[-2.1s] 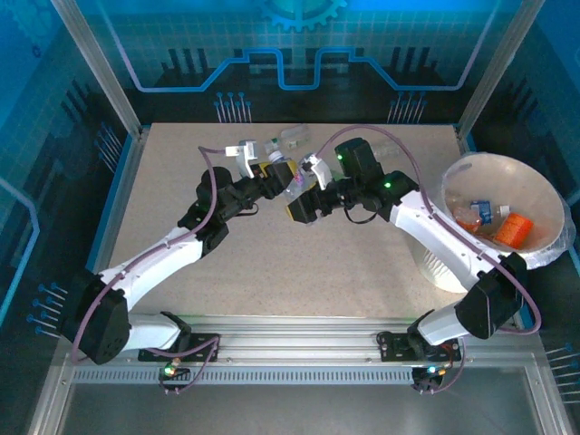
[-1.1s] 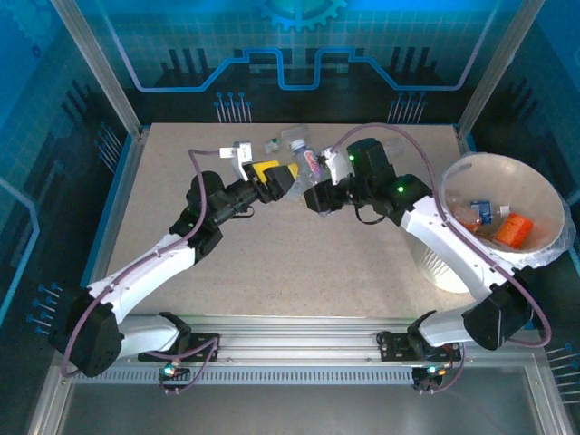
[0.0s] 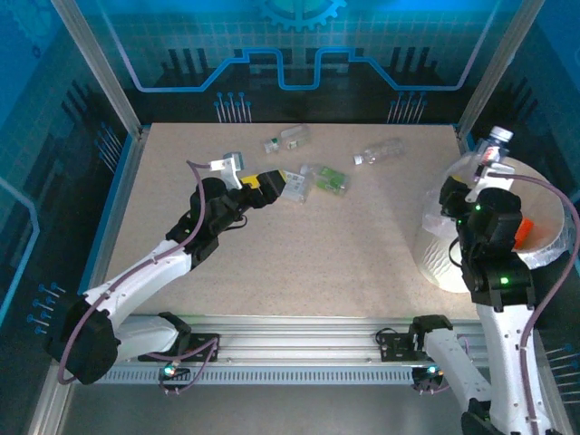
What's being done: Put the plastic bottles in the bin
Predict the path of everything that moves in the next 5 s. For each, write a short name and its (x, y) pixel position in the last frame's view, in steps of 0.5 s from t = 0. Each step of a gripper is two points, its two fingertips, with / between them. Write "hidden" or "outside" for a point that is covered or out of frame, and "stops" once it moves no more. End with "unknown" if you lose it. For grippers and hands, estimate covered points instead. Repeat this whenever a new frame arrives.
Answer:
bottle with red and blue label: (480, 166) (505, 184) hidden hidden hidden (481, 211) stops
bottle with green label: (327, 179) (327, 179) (327, 179) (327, 179) (327, 179) (327, 179) (327, 179) (329, 180) (330, 182) (332, 184) (343, 169)
robot's left gripper: (259, 177)/(281, 172) (259, 181)/(283, 176) (259, 183)/(283, 177) (258, 185)/(281, 178) (256, 185)/(278, 176) (248, 192)/(271, 180) (234, 209)/(258, 193) (231, 211)/(255, 194) (232, 214)/(255, 197) (236, 215)/(258, 198) (243, 211)/(265, 193)
robot's right gripper: (455, 178)/(474, 184) (478, 193)/(497, 206) (454, 183)/(481, 202) (447, 176)/(477, 193) (376, 171)/(408, 169) (314, 183)/(345, 171) (312, 189)/(337, 172) (325, 189)/(345, 172) (324, 195)/(338, 183) (330, 206)/(342, 196) (334, 185)/(349, 176)

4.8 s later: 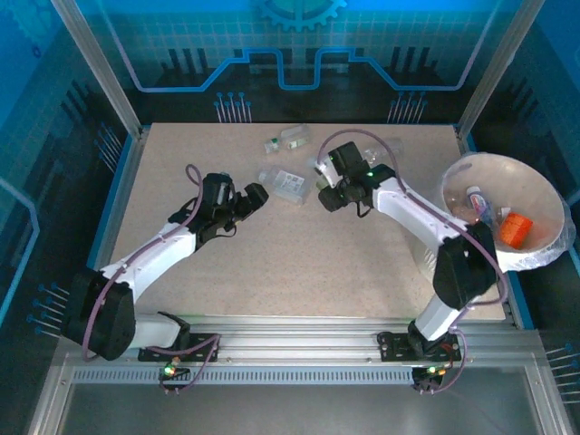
bottle with green label: (331, 180) (362, 153) (448, 150) (527, 178) hidden hidden hidden (517, 227) stops
wide clear bottle with white label: (285, 184) (285, 184) (285, 184) (285, 184) (285, 184) (285, 184) (285, 184) (285, 184) (285, 184) (285, 185) (287, 201)
robot's left gripper: (240, 213)/(263, 195) (246, 210)/(269, 193) (250, 208)/(273, 192) (254, 205)/(277, 188) (256, 205)/(279, 189) (256, 207)/(279, 191) (255, 209)/(279, 192) (264, 202)/(288, 187) (285, 175)/(307, 161) (294, 170)/(316, 159) (294, 186)/(317, 176)
robot's right gripper: (327, 198)/(341, 188) (357, 171)/(377, 163) (435, 168)/(460, 167) (502, 196)/(528, 203) (520, 221)/(549, 234) (509, 213)/(547, 232) (485, 197)/(529, 215) (431, 178)/(475, 186) (363, 184)/(398, 176) (356, 181)/(391, 174) (355, 181)/(390, 174)

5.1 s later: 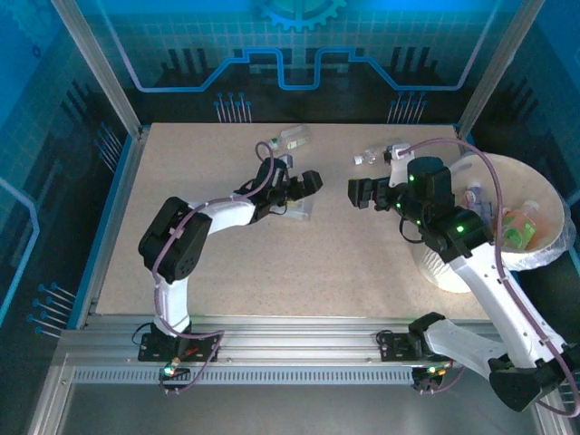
wide clear bottle with white label: (287, 205) (285, 238) (282, 237) (282, 237) (282, 239) (284, 241) (325, 204) (366, 168) hidden hidden hidden
robot's left gripper: (296, 192)/(319, 182) (292, 225)/(316, 220) (237, 232)/(262, 218) (211, 249)/(237, 231) (208, 252)/(233, 232) (208, 252)/(233, 233) (229, 233)/(251, 215) (239, 200)/(254, 188) (264, 199)/(278, 189) (267, 197)/(282, 187) (268, 199)/(283, 188)
robot's right gripper: (354, 181)/(389, 175) (345, 189)/(378, 182) (301, 235)/(316, 207) (284, 243)/(281, 212) (283, 250)/(278, 221) (287, 251)/(283, 226) (288, 232)/(289, 204) (333, 189)/(350, 162) (420, 160)/(456, 152) (477, 173)/(517, 188) (464, 169)/(503, 186)

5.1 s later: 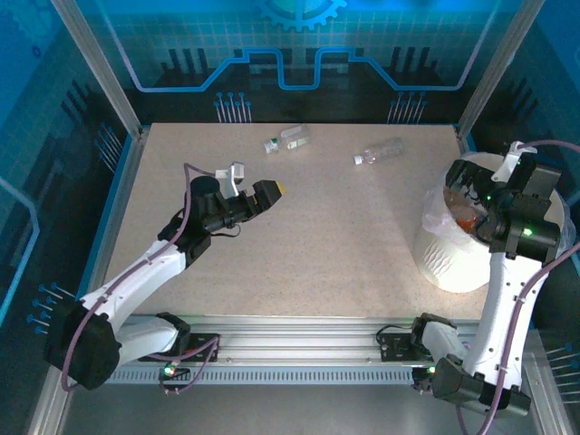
clear unlabelled bottle with white cap: (380, 151) (380, 151) (380, 151) hidden (380, 151) (380, 152) (380, 154) (375, 166) (354, 165) (349, 163) (392, 157)
robot's left gripper: (268, 199)/(283, 189) (266, 199)/(283, 189) (255, 202)/(274, 189) (249, 205)/(269, 191) (241, 211)/(262, 197) (225, 216)/(248, 201) (222, 219)/(246, 203) (233, 222)/(256, 210) (246, 218)/(269, 208) (277, 211)/(300, 209) (294, 204)/(317, 204)
robot's right gripper: (460, 169)/(498, 185) (424, 160)/(460, 169) (357, 150)/(390, 148) (324, 142)/(353, 148) (352, 136)/(373, 156) (373, 141)/(387, 164) (371, 150)/(384, 165) (367, 164)/(381, 174) (339, 161)/(357, 165) (332, 164)/(351, 163) (376, 153)/(400, 149)

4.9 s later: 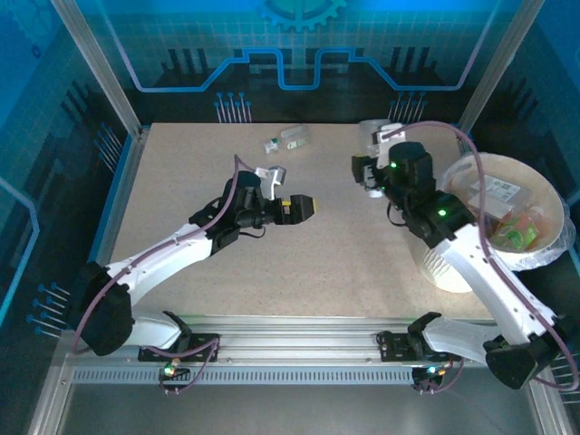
clear unlabelled bottle with white cap: (375, 156) (461, 161) hidden (477, 217) (477, 217) (477, 217) hidden hidden hidden hidden hidden
robot's left gripper: (292, 205)/(315, 205) (301, 200)/(323, 198) (310, 197)/(331, 193) (310, 199)/(331, 194) (305, 197)/(328, 193) (295, 192)/(321, 188) (272, 175)/(300, 169) (251, 155)/(279, 152) (251, 138)/(277, 144) (261, 137)/(282, 148) (272, 148)/(284, 158)
robot's right gripper: (360, 156)/(382, 152) (442, 162)/(470, 162) (489, 196)/(515, 202) (454, 187)/(496, 192) (442, 178)/(480, 186) (432, 184)/(466, 195) (427, 170)/(465, 179) (366, 164)/(396, 161) (330, 164)/(359, 158) (335, 159)/(366, 154) (339, 158)/(372, 153)

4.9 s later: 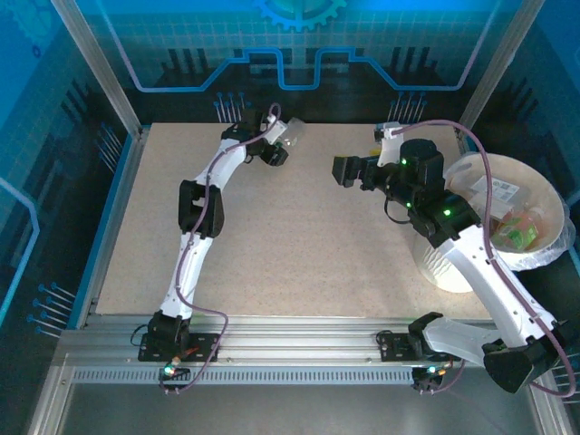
clear bottle with green neck band: (287, 138) (289, 135) (280, 139) (289, 153) (296, 167) (327, 188) (337, 192) (339, 191) (352, 186) hidden hidden
robot's left gripper: (270, 147)/(283, 157) (273, 149)/(281, 156) (268, 157)/(276, 162) (278, 168)/(286, 173) (280, 190)/(289, 194) (313, 216)/(322, 223) (320, 213)/(328, 220) (322, 213)/(331, 221) (323, 210)/(343, 230) (320, 194)/(344, 217) (319, 195)/(343, 217)
robot's right gripper: (337, 158)/(370, 153) (348, 157)/(382, 152) (347, 162)/(381, 157) (344, 166)/(377, 164) (343, 170)/(375, 172) (337, 169)/(362, 183) (332, 173)/(352, 185) (332, 170)/(344, 177) (338, 171)/(351, 175) (386, 153)/(407, 152) (488, 156)/(519, 162)

